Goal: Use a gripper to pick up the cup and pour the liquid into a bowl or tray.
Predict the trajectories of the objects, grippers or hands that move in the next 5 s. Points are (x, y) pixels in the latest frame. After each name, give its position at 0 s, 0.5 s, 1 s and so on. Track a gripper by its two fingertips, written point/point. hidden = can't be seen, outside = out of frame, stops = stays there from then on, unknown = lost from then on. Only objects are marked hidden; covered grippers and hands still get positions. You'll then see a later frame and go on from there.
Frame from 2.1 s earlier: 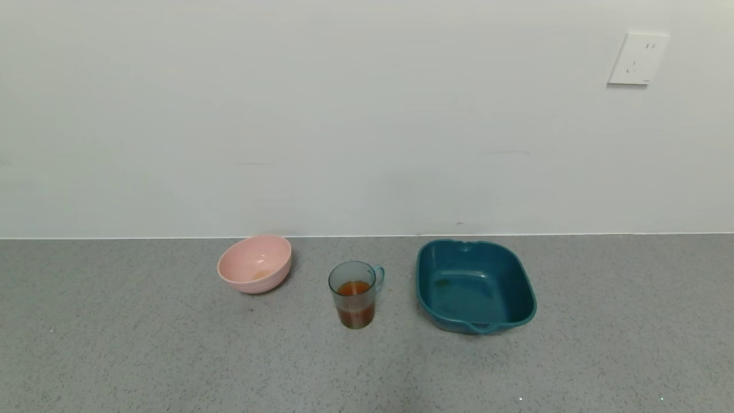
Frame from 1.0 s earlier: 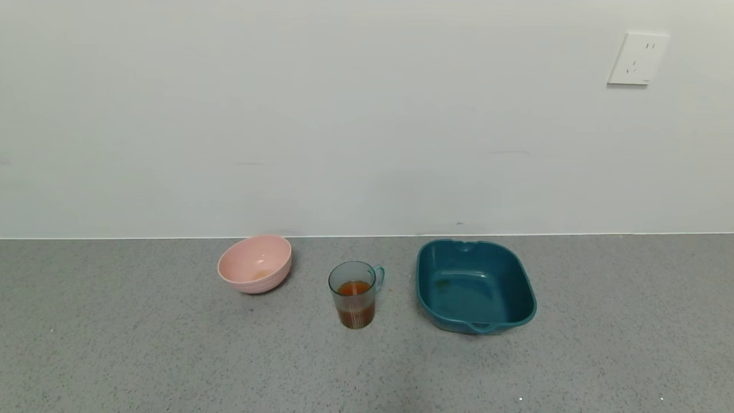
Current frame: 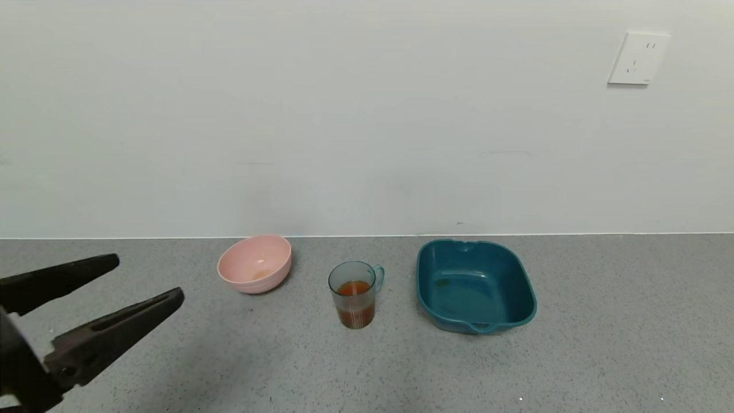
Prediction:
robot's left gripper: (121, 257)/(185, 285) (225, 272)/(275, 296) (261, 294)/(305, 320) (289, 303)/(328, 331) (308, 318)/(345, 345) (315, 311)/(351, 336) (325, 303)/(361, 327) (329, 294)/(365, 317) (331, 290)/(367, 312) stops

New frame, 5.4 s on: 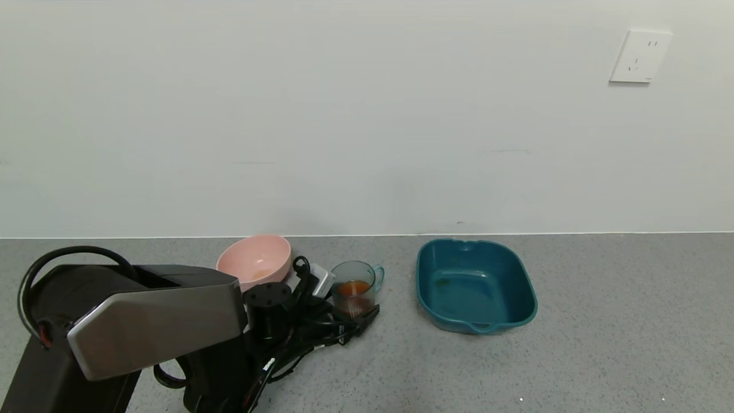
translucent blue cup: (354, 294) (354, 294) (353, 291) (353, 290) (350, 284) (342, 273) (331, 258) (297, 228) (252, 211) (221, 213) (190, 215)
robot's left gripper: (339, 286)/(375, 306) (340, 282)/(376, 302) (344, 284)/(372, 299) (344, 284)/(372, 299) (343, 282)/(371, 296) (337, 277)/(366, 291) (317, 253)/(349, 263) (281, 224)/(315, 230) (236, 210)/(272, 214) (197, 212)/(234, 213) (177, 215)/(214, 217)

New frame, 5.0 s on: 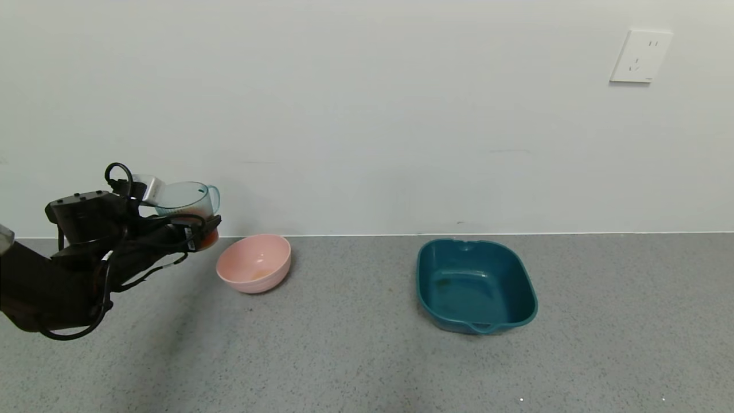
translucent blue cup: (190, 215) (192, 219) (194, 223) (195, 227) (195, 226) (195, 225) (197, 226) (198, 226) (201, 227) stops
robot's left gripper: (177, 215)/(214, 217) (175, 221)/(211, 225) (179, 225)/(214, 232) (181, 224)/(216, 233) (181, 222)/(216, 234) (180, 219)/(214, 233) (180, 220)/(214, 237) (181, 219)/(213, 239) (182, 220)/(213, 241) stops

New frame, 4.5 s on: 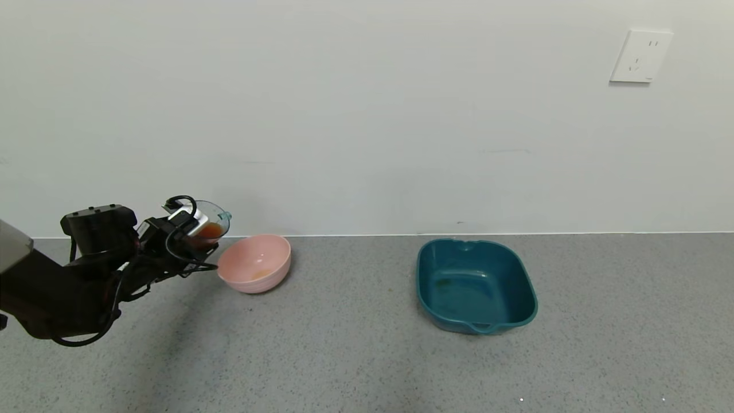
translucent blue cup: (200, 227) (203, 231) (206, 230) (207, 230) (208, 231) (208, 231) (207, 230) (209, 226) (212, 224) stops
robot's left gripper: (181, 219)/(211, 242) (187, 221)/(214, 247) (187, 220)/(212, 247) (190, 218)/(213, 247) (192, 220)/(213, 250) (192, 218)/(211, 248) (191, 213)/(207, 245) (191, 208)/(205, 240) (193, 204)/(205, 238) stops

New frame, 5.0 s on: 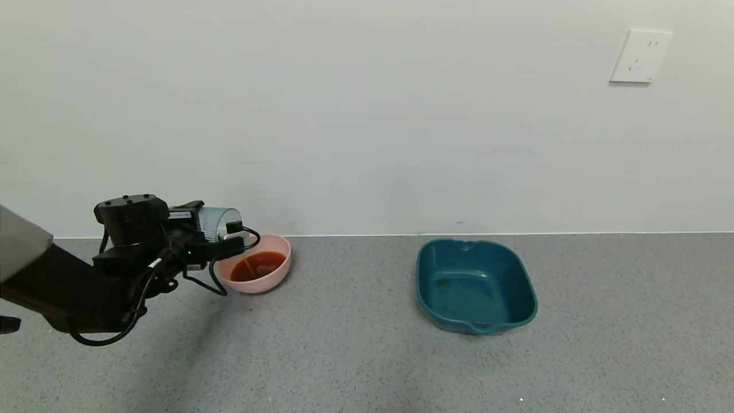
translucent blue cup: (216, 227) (215, 227) (216, 225) (215, 225) (203, 226) (197, 227) (196, 229) (194, 230) (193, 233) (198, 236) (207, 227)
robot's left gripper: (197, 206)/(203, 240) (196, 205)/(201, 240) (196, 203)/(202, 238) (196, 203)/(201, 237) (185, 206)/(193, 240) (177, 209)/(187, 242) (177, 209)/(186, 243) (171, 217)/(192, 249) (166, 225)/(199, 252) (169, 233)/(205, 256) (177, 220)/(215, 240)

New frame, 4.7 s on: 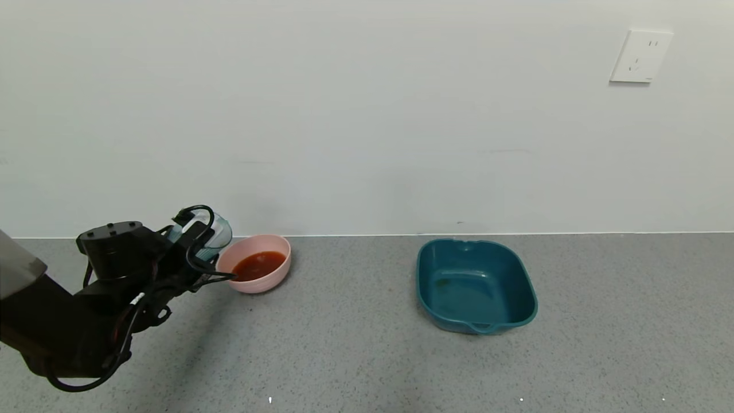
translucent blue cup: (200, 237) (214, 217) (229, 196) (260, 198) (296, 213) (327, 218) (353, 213) (368, 225) (376, 241) (377, 247) (378, 253)
robot's left gripper: (173, 231)/(210, 252) (181, 212)/(221, 231) (204, 190)/(247, 204) (247, 198)/(285, 209) (290, 212)/(323, 225) (320, 212)/(351, 225) (346, 210)/(376, 222) (360, 223)/(387, 234) (367, 236)/(393, 247) (368, 243)/(393, 254) (369, 247)/(394, 258)

